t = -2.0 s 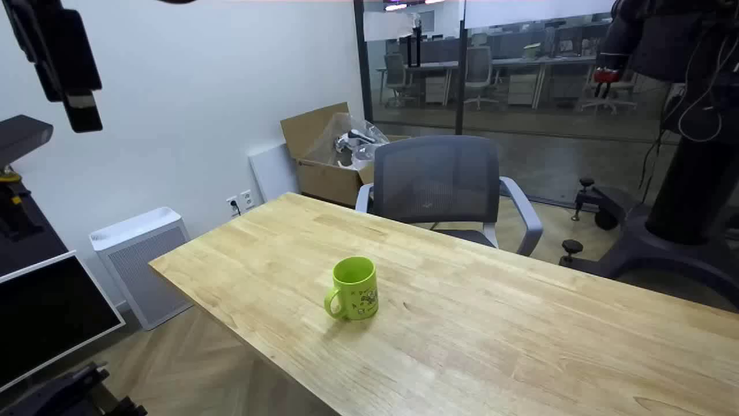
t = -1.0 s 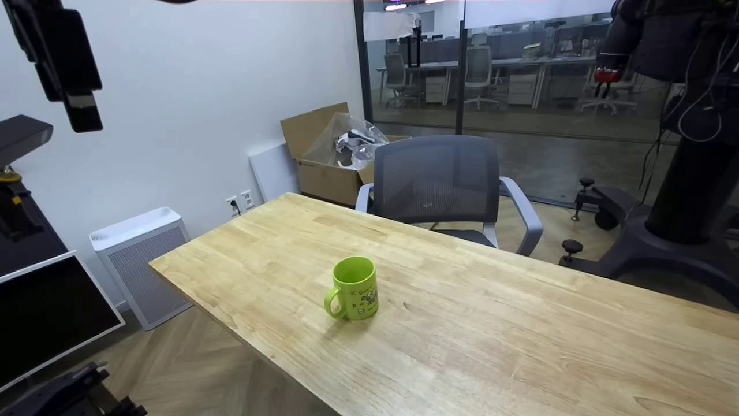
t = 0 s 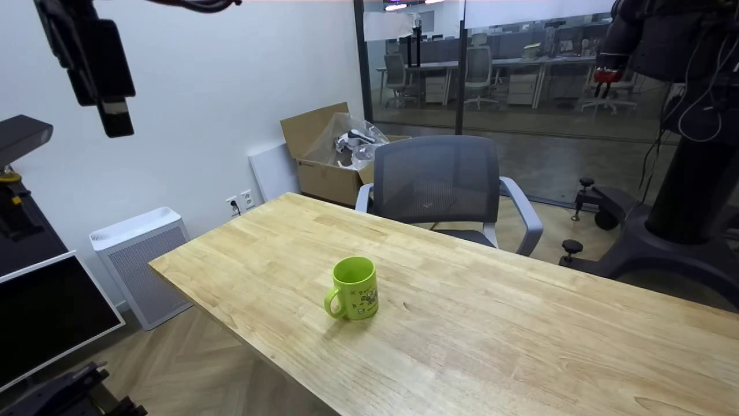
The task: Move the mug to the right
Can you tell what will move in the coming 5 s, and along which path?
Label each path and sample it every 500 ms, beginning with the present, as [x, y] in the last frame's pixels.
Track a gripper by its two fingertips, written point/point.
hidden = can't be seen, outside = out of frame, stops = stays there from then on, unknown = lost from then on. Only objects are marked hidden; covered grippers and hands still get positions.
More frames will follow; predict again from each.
gripper: [123, 131]/[95, 103] [225, 153]/[195, 125] [299, 197]/[268, 170] [342, 227]/[310, 199] [371, 242]/[340, 215] [378, 240]/[349, 215] [378, 240]/[349, 215] [378, 240]/[349, 215] [378, 240]/[349, 215] [384, 244]/[355, 220] [391, 254]/[363, 232]

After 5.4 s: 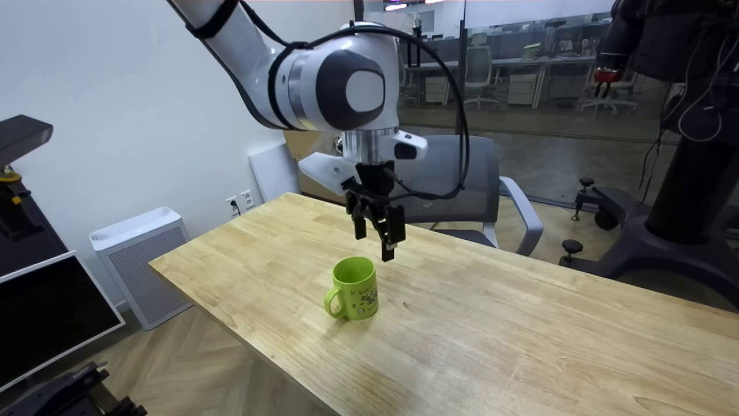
green mug: [353, 289] [353, 289] [353, 289] [353, 289] [354, 292] [354, 296] [350, 298] [345, 300] [341, 292] [346, 284] [372, 295]
gripper: [387, 258]/[362, 238] [387, 263]/[363, 244] [383, 268]/[360, 249] [381, 282]/[358, 262] [371, 301]/[350, 279] [365, 310]/[345, 287] [358, 311]/[349, 299] [353, 305]/[351, 302] [350, 292]/[348, 289] [353, 282]/[351, 280] [379, 288]/[376, 284]

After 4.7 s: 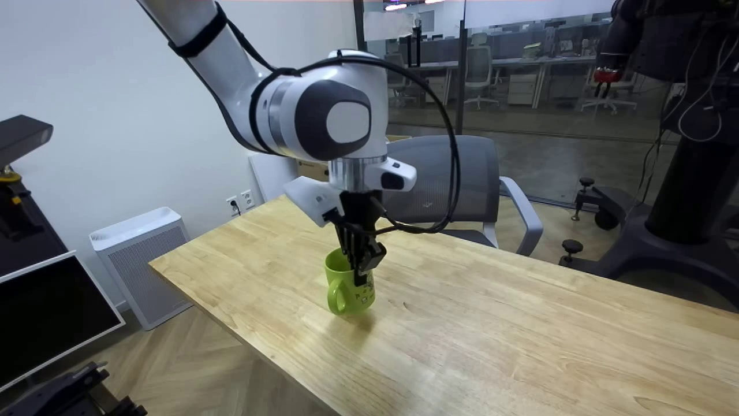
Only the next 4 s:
green mug: [349, 282] [384, 301] [420, 320] [463, 348] [490, 372] [500, 384] [501, 391] [501, 398] [501, 398]
gripper: [360, 283]/[357, 280] [389, 293]/[386, 290] [431, 323]/[427, 319] [489, 366]/[484, 360] [513, 392]/[508, 385] [525, 406]/[520, 399] outside/[517, 410] outside/[509, 395] [552, 408]/[504, 348]

